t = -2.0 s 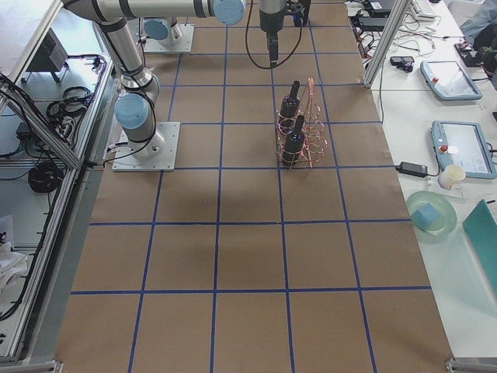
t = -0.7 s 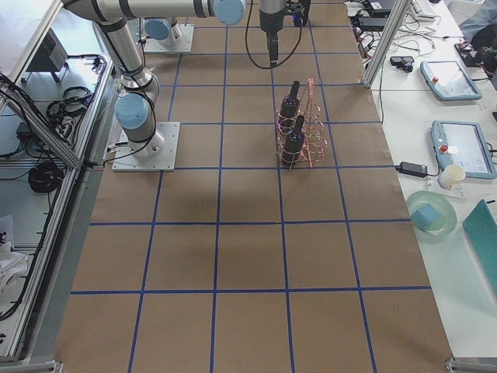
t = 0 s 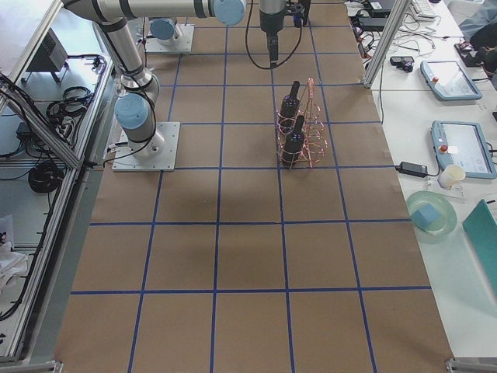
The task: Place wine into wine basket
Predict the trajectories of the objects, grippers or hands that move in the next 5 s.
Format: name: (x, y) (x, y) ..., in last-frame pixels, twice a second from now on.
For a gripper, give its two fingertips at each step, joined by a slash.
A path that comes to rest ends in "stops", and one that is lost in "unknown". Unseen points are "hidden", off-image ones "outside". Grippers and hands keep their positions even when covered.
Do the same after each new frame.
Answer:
dark wine bottle: (305, 9) (305, 9) (305, 9) (305, 9) (305, 9) (305, 9) (305, 9) (305, 9) (305, 9) (300, 12) (291, 25)

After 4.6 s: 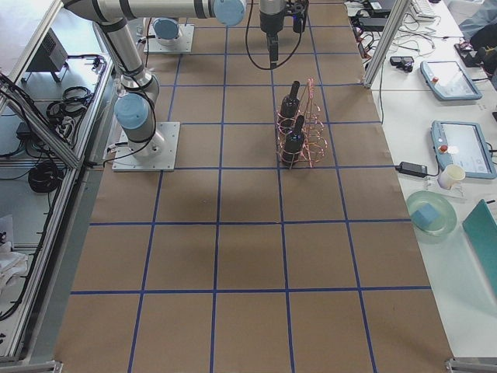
dark wine bottle: (299, 13) (288, 29) (276, 45) (268, 56) (264, 61) stops
robot's left gripper: outside (289, 2)/(291, 5) (275, 22)/(276, 26) (266, 34)/(267, 38) (263, 37)/(264, 42) (265, 26)/(268, 37) outside/(280, 6) outside outside outside outside
robot's right gripper: (271, 52)/(273, 68) (271, 52)/(273, 68) (272, 52)/(273, 68) (272, 52)/(273, 69) (272, 52)/(274, 68) (272, 47)/(274, 64) (265, 44)/(266, 62) (268, 34)/(267, 51) (268, 17)/(267, 33) (264, 23)/(262, 35) (263, 36)/(262, 48)

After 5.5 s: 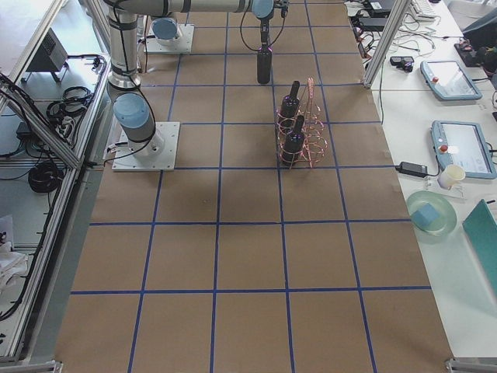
dark wine bottle: (264, 61) (264, 61) (265, 58) (262, 59) (253, 67) (263, 76) (277, 86) (291, 97) (296, 102) (297, 105) (296, 109)
robot's right gripper: (264, 37)/(263, 48) (263, 39)/(263, 47) (264, 39)/(264, 44) (264, 34)/(263, 39) (255, 43)/(254, 49) (261, 60)/(261, 66) (285, 69)/(285, 76) (296, 77)/(296, 84) (300, 81)/(301, 87) stops

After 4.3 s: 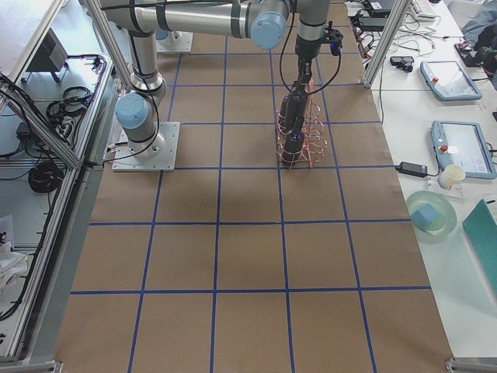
dark wine bottle: (297, 104) (296, 108) (296, 112) (296, 115) (295, 120) (293, 124) stops
robot's right gripper: (300, 83)/(301, 89) (300, 84)/(301, 90) (300, 87)/(301, 93) (299, 96)/(300, 102) (296, 102)/(297, 108) (295, 104)/(296, 111) (293, 106)/(294, 112) (295, 92)/(297, 107) (283, 51)/(285, 68) (274, 34)/(274, 50) (272, 41)/(272, 57)

